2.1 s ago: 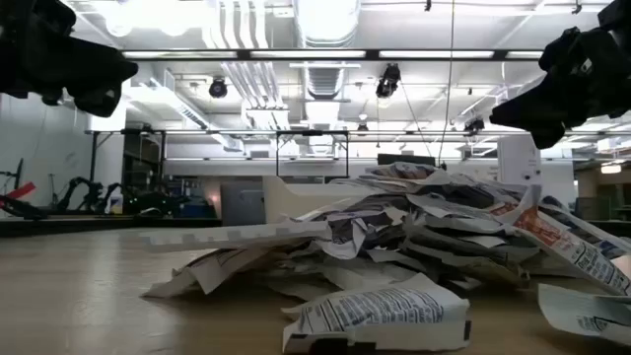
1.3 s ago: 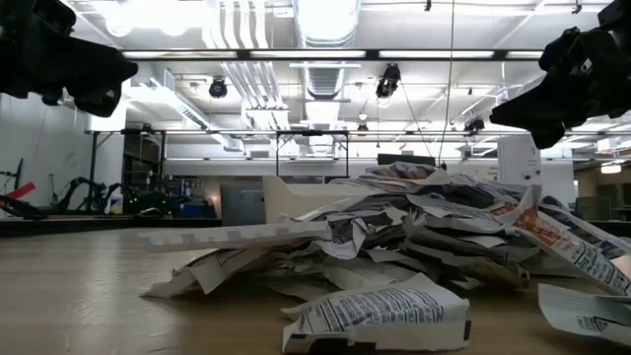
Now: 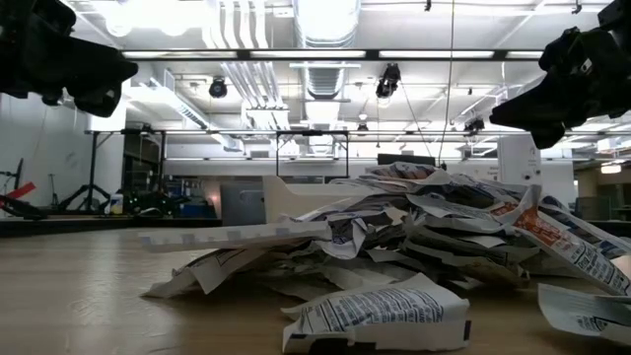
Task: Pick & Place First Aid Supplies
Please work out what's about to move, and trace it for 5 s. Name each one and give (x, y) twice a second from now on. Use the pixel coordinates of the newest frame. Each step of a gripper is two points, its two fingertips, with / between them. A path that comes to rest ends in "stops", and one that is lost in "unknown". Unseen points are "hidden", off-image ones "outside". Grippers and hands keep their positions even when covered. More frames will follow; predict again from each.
robot's left gripper: (132, 73)/(114, 61) (132, 73)/(114, 61) (132, 67)/(116, 48) (133, 36)/(116, 12) (133, 36)/(116, 13) (136, 43)/(121, 22) (139, 50)/(123, 30) (139, 51)/(123, 30) (139, 50)/(123, 30) (138, 58)/(123, 39) (138, 60)/(123, 40)
robot's right gripper: (493, 116)/(491, 121) (493, 116)/(491, 121) (492, 113)/(492, 123) (492, 114)/(492, 122) (496, 104)/(495, 114) (533, 47)/(525, 59) (602, 95)/(591, 107) (622, 149)/(603, 159) (603, 201)/(589, 206) (580, 201)/(571, 205) (587, 197)/(565, 207)

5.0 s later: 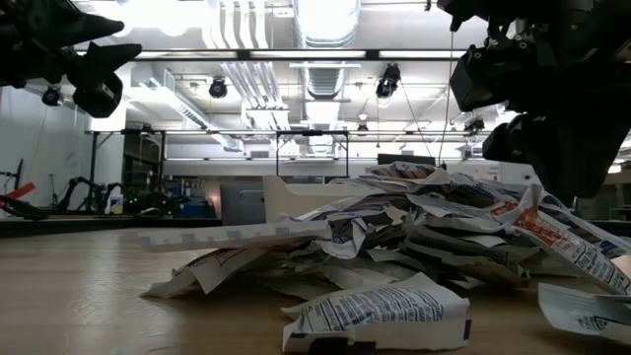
small white sachet: hidden hidden hidden hidden hidden hidden hidden hidden hidden (460, 144) (410, 103)
robot's left gripper: (138, 60)/(123, 40) (138, 64)/(123, 45) (138, 65)/(123, 46) (137, 72)/(122, 54) (138, 73)/(124, 56) (138, 74)/(123, 56) (139, 79)/(124, 62) (138, 81)/(124, 64) (139, 82)/(126, 65) (140, 79)/(127, 62) (147, 75)/(136, 58)
robot's right gripper: (587, 197)/(565, 207) (568, 206)/(549, 212) (590, 212)/(563, 220) (588, 218)/(562, 226) (579, 222)/(554, 227) (607, 259)/(575, 261) (595, 273)/(575, 272) (594, 266)/(593, 266) outside (472, 142)/(472, 142) (426, 114)/(426, 113)

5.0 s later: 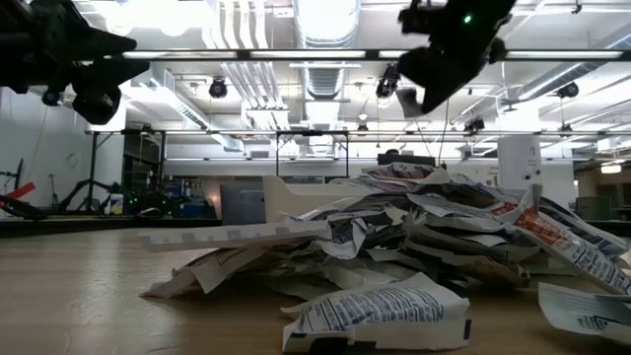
small white sachet: (410, 103) (399, 146) (411, 159) hidden hidden hidden hidden hidden hidden hidden hidden
robot's left gripper: (147, 75)/(136, 58) (146, 76)/(136, 57) (150, 81)/(143, 62) (153, 84)/(147, 67) (153, 86)/(148, 68) (153, 86)/(148, 69) (153, 86)/(148, 68) (153, 89)/(147, 72) (152, 90)/(147, 73) (147, 78)/(139, 57) (150, 49)/(139, 26)
robot's right gripper: (426, 114)/(426, 113) (412, 151)/(412, 151) (421, 159)/(421, 159) (401, 167)/(401, 167) (412, 200)/(412, 200) (413, 204)/(413, 204) (414, 199)/(419, 199) (414, 140)/(418, 141) (430, 65)/(432, 69) (443, 23)/(442, 30) (461, 63)/(460, 70)

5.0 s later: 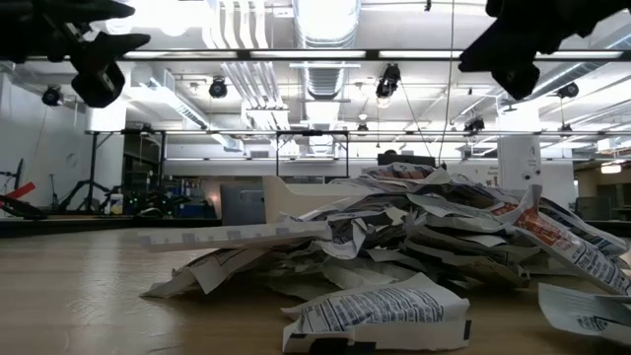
robot's left gripper: (150, 49)/(139, 26) (180, 56)/(171, 32) (208, 123)/(198, 107) (244, 176)/(236, 165) (242, 205)/(239, 196) (246, 227)/(248, 221) (239, 254)/(241, 253) (237, 264)/(238, 264) (242, 249)/(242, 249) (258, 231)/(258, 231) (253, 203)/(253, 203)
robot's right gripper: (461, 63)/(460, 70) (476, 67)/(475, 73) (480, 73)/(478, 80) (485, 68)/(483, 75) (489, 66)/(486, 73) (489, 66)/(486, 73) (490, 68)/(487, 75) (491, 72)/(488, 80) stops

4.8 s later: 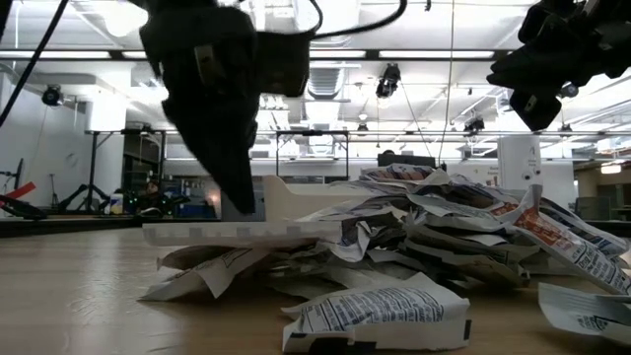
white wrapped packet: hidden hidden hidden hidden hidden hidden (275, 184) (248, 224) hidden hidden hidden
robot's left gripper: (251, 206)/(251, 206) (272, 202)/(272, 202) (272, 218)/(276, 210) (267, 256)/(272, 254) (271, 259)/(271, 259) (274, 229)/(274, 229) (270, 185)/(270, 185) (238, 228)/(238, 228) (224, 248)/(225, 248) (195, 251)/(197, 254) (212, 240)/(214, 240)

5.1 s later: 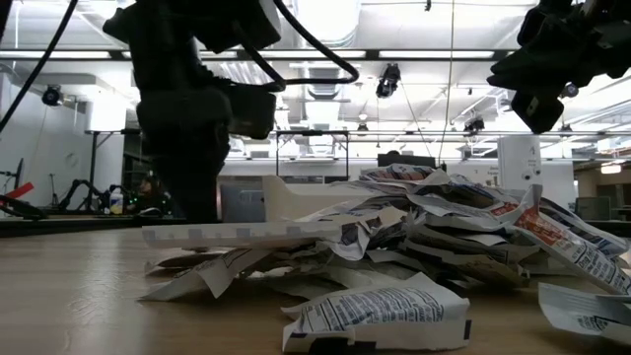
white wrapped packet: hidden hidden hidden hidden hidden hidden hidden hidden hidden (193, 211) (317, 68)
robot's left gripper: (214, 239)/(216, 240) (205, 239)/(207, 242) (204, 226)/(208, 230) (179, 205)/(176, 204) (177, 223)/(166, 224) (198, 226)/(186, 228) (190, 247)/(178, 252) (187, 248)/(182, 250) (186, 239)/(184, 240) (190, 204)/(188, 204) (313, 51)/(313, 51)

